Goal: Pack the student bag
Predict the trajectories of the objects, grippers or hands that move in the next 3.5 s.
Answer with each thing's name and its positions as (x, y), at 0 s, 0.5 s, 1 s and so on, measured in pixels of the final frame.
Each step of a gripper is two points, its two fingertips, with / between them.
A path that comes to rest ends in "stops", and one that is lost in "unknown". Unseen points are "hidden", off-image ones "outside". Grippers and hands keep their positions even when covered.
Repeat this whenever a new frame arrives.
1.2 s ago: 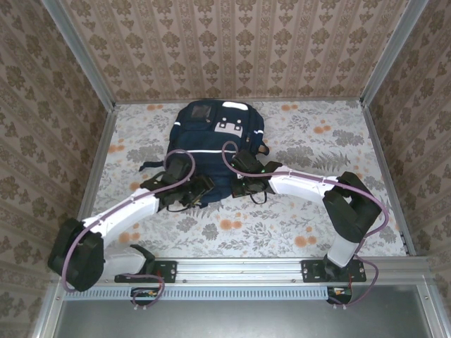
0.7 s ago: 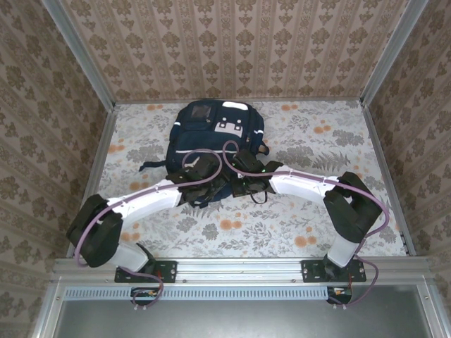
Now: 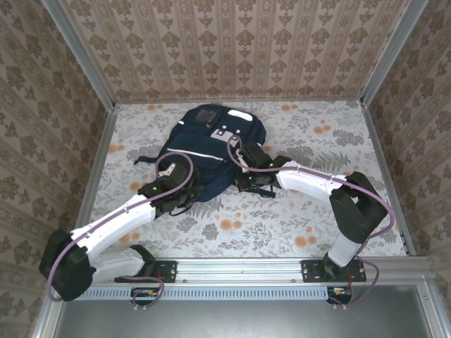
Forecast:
navy blue backpack: (209, 150) (209, 151) (213, 149) (217, 149) (221, 150) stops
robot's left gripper: (197, 186)/(197, 186) (193, 187)/(193, 187) (219, 182)/(219, 182) (232, 179)/(253, 167) (159, 155)/(181, 143) (119, 174)/(142, 165) (133, 163)/(158, 161) (136, 161)/(160, 160)
robot's right gripper: (240, 181)/(240, 181) (250, 169)/(250, 169) (260, 155)/(267, 155) (272, 142)/(296, 144) (298, 152)/(324, 156) (302, 155)/(328, 156) stops

